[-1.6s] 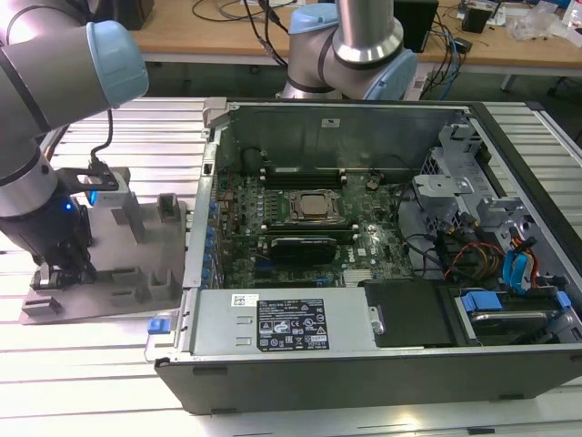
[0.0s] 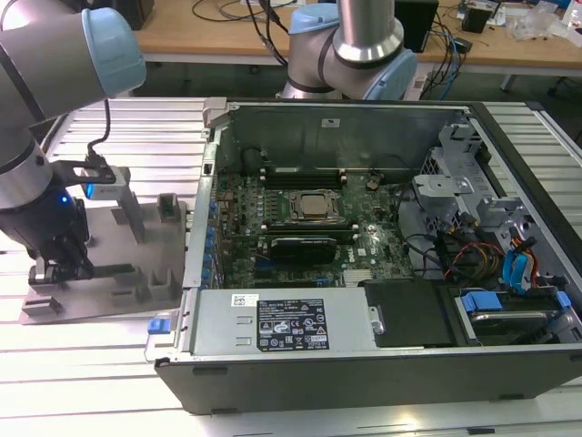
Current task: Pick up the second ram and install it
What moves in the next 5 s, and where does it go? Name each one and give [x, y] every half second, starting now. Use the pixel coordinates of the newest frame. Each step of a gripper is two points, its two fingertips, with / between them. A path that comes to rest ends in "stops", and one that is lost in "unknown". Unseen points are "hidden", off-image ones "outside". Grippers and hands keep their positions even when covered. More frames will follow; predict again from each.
green RAM stick: [81, 274] [79, 271] [77, 268] [76, 266] [75, 265] [74, 264] [73, 262] [72, 259] [70, 255] [69, 252] [66, 247]
gripper: [76, 287]/[76, 287] [74, 282]/[74, 283] [72, 279]/[72, 279] [71, 277]/[71, 278] [70, 275]/[70, 276] [69, 273]/[69, 274] [68, 272]/[68, 273] [67, 270]/[67, 270] [64, 264]/[64, 265] [62, 261]/[62, 262] [60, 257]/[59, 258]

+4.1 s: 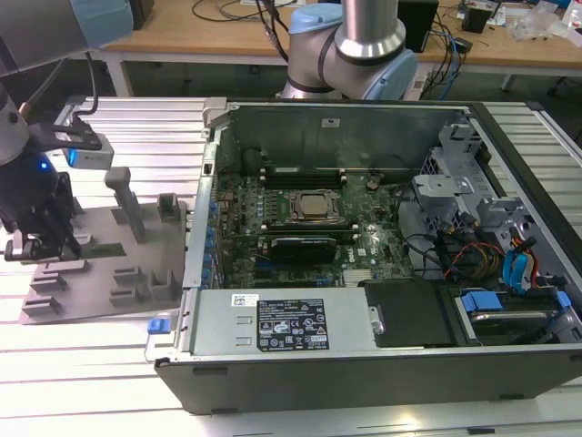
green RAM stick: [70, 254] [68, 251] [65, 246] [62, 240] [59, 236] [56, 234] [54, 231] [50, 227] [45, 220] [39, 211] [33, 201]
gripper: [64, 264]/[63, 265] [61, 260]/[61, 261] [59, 256]/[59, 257] [56, 249]/[55, 250] [53, 245]/[53, 246] [52, 242]/[51, 243] [50, 240]/[50, 241] [48, 237]/[48, 238] [44, 230]/[44, 231] [40, 223]/[40, 224] [35, 213]/[34, 214]

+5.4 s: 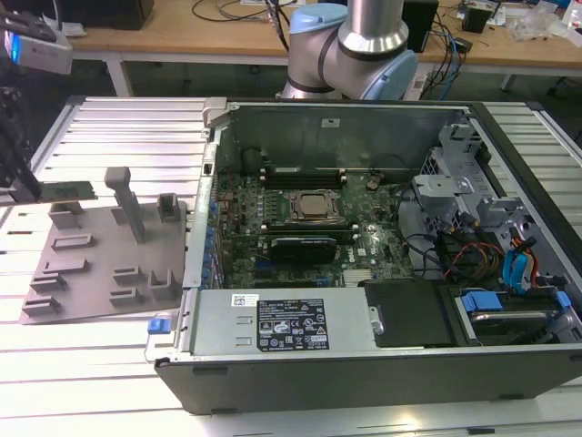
green RAM stick: [28, 194] [12, 170] [17, 164] [51, 163] [98, 163] [145, 163] [194, 163] [226, 162] [258, 162] [284, 161] [302, 161]
gripper: [29, 202]/[28, 203] [15, 178]/[14, 179] [9, 166]/[9, 167] [43, 166]/[42, 167] [100, 167]/[100, 168] [137, 167]/[137, 168] [188, 166]/[188, 167] [232, 166]/[233, 167] [266, 165]/[266, 166] [290, 164]/[290, 165] [304, 165]/[304, 166]

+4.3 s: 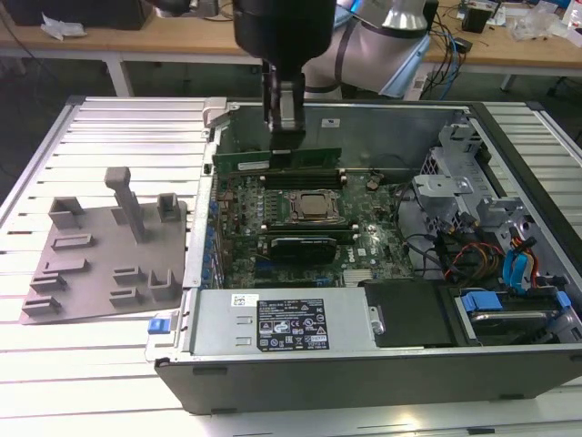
green RAM stick: [277, 161] [295, 161] [313, 161] [321, 162] [329, 163] [335, 165] [334, 169] [333, 171] stops
gripper: [281, 164]/[281, 165] [301, 164]/[301, 165] [313, 164]/[313, 165] [317, 163]/[317, 164] [326, 164]/[326, 165] [335, 168]/[335, 169] [333, 174]/[333, 175] [332, 178]/[332, 179] stops

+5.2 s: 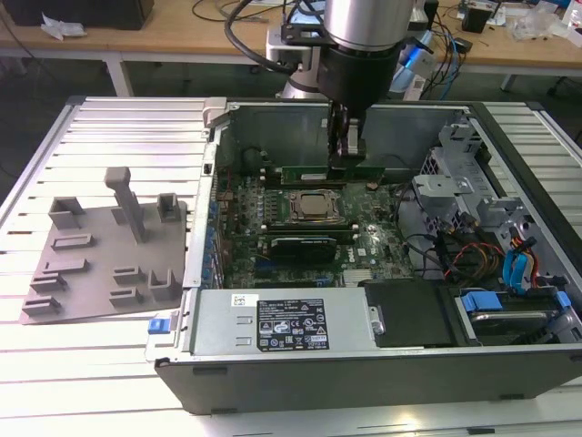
green RAM stick: [333, 175] [332, 182] [330, 189] [328, 195] [326, 199] [324, 199] [321, 200] [318, 201] [316, 205] [314, 211] [313, 218]
gripper: [332, 180]/[332, 181] [330, 189]/[330, 189] [329, 195]/[329, 195] [328, 201]/[328, 202] [326, 205]/[326, 206] [321, 200]/[321, 200] [318, 198]/[318, 198] [313, 199]/[313, 199] [314, 214]/[314, 215] [311, 219]/[311, 220] [310, 225]/[310, 226]

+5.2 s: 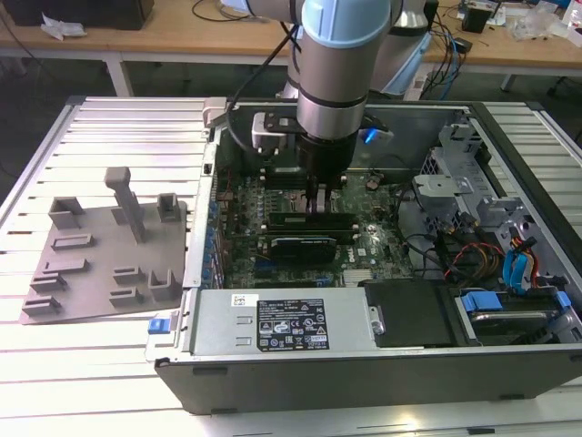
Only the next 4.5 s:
gripper: [309, 227]/[309, 228] [309, 230]/[309, 230] [309, 232]/[309, 232] [309, 232]/[309, 233] [308, 235]/[308, 236] [308, 233]/[308, 238] [309, 225]/[309, 229] [311, 212]/[311, 212] stops

